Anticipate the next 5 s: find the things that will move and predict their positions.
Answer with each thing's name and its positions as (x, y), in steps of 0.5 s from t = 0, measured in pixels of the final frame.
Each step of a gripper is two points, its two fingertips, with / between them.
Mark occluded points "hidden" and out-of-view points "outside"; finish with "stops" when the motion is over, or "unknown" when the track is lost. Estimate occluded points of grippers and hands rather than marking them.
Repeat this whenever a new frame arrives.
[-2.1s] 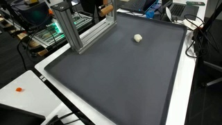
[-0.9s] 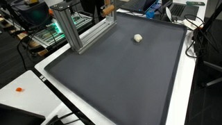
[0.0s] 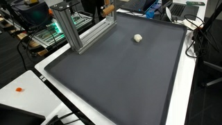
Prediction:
wooden dough roller: (108, 8) (108, 8) (108, 8) (108, 8) (108, 8) (108, 8) (108, 8) (108, 7) (111, 4) (114, 2) (120, 1)

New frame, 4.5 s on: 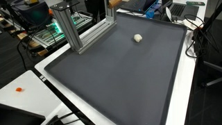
wooden dough roller: (114, 1) (120, 1) (127, 0) (134, 5) (138, 15) (140, 24) (141, 29) (141, 31) (138, 31) (135, 31) (138, 29)
black robot gripper: outside outside outside outside (137, 6)/(139, 4) (138, 11)/(140, 9) (139, 16)/(142, 14) (140, 19)/(142, 17) (137, 20)/(140, 18) (134, 20)/(137, 18) (138, 17)/(140, 15)

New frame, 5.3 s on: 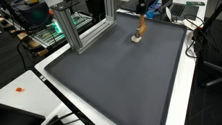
wooden dough roller: (141, 27) (141, 31) (140, 33) (138, 32) (135, 31) (133, 31) (135, 28) (137, 28) (137, 30) (139, 31) (142, 32)
black robot gripper: (141, 14)/(143, 12) (141, 20)/(144, 18) (140, 22)/(142, 20) (138, 21)/(140, 19) (135, 21)/(138, 19) (133, 21)/(136, 18) (136, 17)/(138, 15) (139, 17)/(139, 14) (140, 19)/(139, 17) (142, 21)/(141, 19) (144, 21)/(143, 19)

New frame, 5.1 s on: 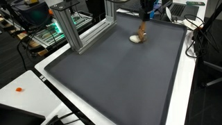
wooden dough roller: (142, 32) (148, 28) (144, 30) (140, 31) (137, 33) (135, 31) (134, 30) (133, 29) (135, 30) (138, 31) (140, 32)
black robot gripper: (145, 21)/(143, 19) (149, 17)/(148, 14) (145, 19)/(147, 17) (140, 21)/(143, 19) (136, 23)/(139, 20) (135, 21)/(138, 19) (134, 20)/(136, 18) (133, 18)/(135, 16) (137, 20)/(138, 17) (139, 21)/(139, 18) (142, 21)/(142, 19)

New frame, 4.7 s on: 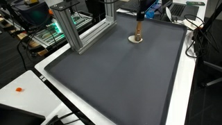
wooden dough roller: (138, 32) (141, 32) (143, 33) (139, 32) (135, 32) (132, 32) (137, 32) (139, 32) (140, 32) (138, 32) (135, 32)
black robot gripper: (140, 21)/(140, 18) (142, 22)/(142, 19) (144, 22)/(144, 20) (141, 22)/(141, 19) (137, 22)/(138, 19) (134, 22)/(134, 19) (138, 21)/(139, 18) (140, 22)/(141, 19) (140, 22)/(141, 19) (138, 21)/(140, 19) (136, 21)/(137, 18)

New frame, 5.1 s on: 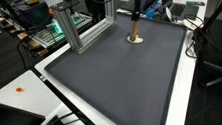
wooden dough roller: (134, 32) (131, 32) (130, 32) (131, 32) (134, 32) (137, 32) (138, 32) (139, 30) (138, 26) (134, 19) (129, 11)
black robot gripper: (135, 21)/(136, 18) (132, 21)/(134, 19) (131, 21)/(132, 19) (132, 21)/(133, 19) (135, 21)/(136, 18) (137, 21)/(138, 19) (138, 21)/(139, 19) (139, 19)/(141, 17) (139, 17)/(141, 15) outside outside

